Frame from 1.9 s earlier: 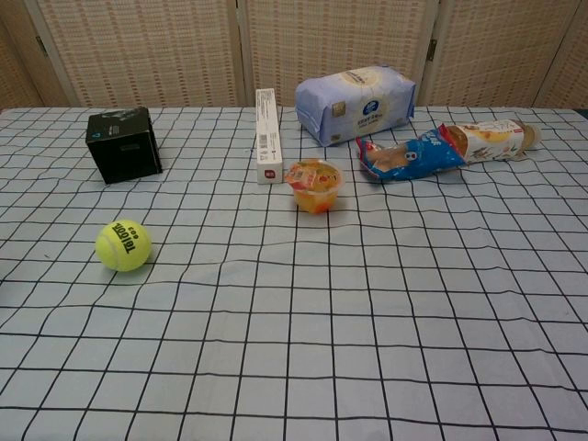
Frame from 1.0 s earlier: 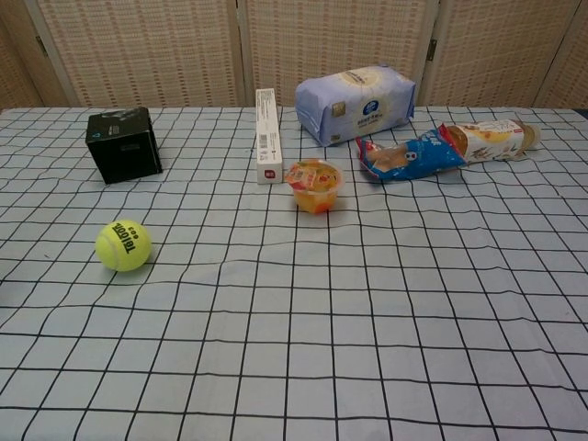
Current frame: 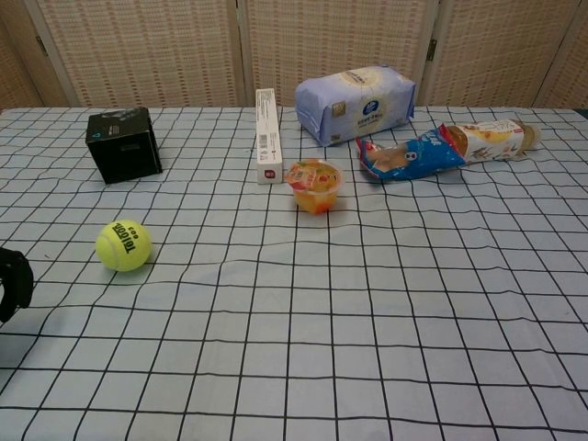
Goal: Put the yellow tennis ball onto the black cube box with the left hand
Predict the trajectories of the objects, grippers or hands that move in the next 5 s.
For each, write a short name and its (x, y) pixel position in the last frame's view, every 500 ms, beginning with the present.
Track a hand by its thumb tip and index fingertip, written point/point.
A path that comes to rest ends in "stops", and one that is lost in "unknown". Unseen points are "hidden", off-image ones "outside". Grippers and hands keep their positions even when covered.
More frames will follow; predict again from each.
yellow tennis ball: (123, 245) (123, 245) (123, 245) (123, 245) (123, 245) (123, 245) (125, 243) (124, 230) (127, 217) (131, 206) (126, 196)
left hand: (0, 317)/(24, 306) (4, 301)/(61, 283) (62, 295)/(111, 272) (75, 297)/(125, 273) (87, 300)/(139, 273) (98, 301)/(149, 275) (107, 293)/(155, 269) (118, 276)/(162, 255) (126, 261)/(167, 243) (128, 249)/(166, 233) (127, 236)/(162, 222)

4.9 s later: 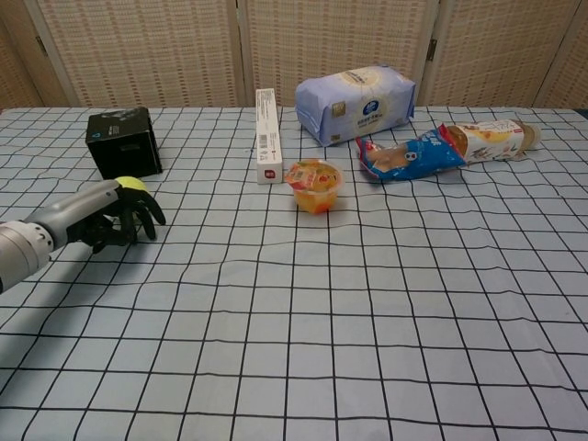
yellow tennis ball: (126, 198) (128, 192) (119, 185) (116, 179) (113, 176) (125, 170) (138, 164) (146, 156) (143, 151) (138, 149) (136, 148)
left hand: (128, 237)/(164, 223) (122, 230)/(153, 218) (106, 219)/(135, 207) (100, 215)/(126, 204) (102, 213)/(126, 202) (107, 216)/(138, 195) (122, 208)/(152, 186) (132, 192)/(160, 171) (131, 189)/(154, 167) (127, 192)/(149, 165) (125, 191)/(149, 159)

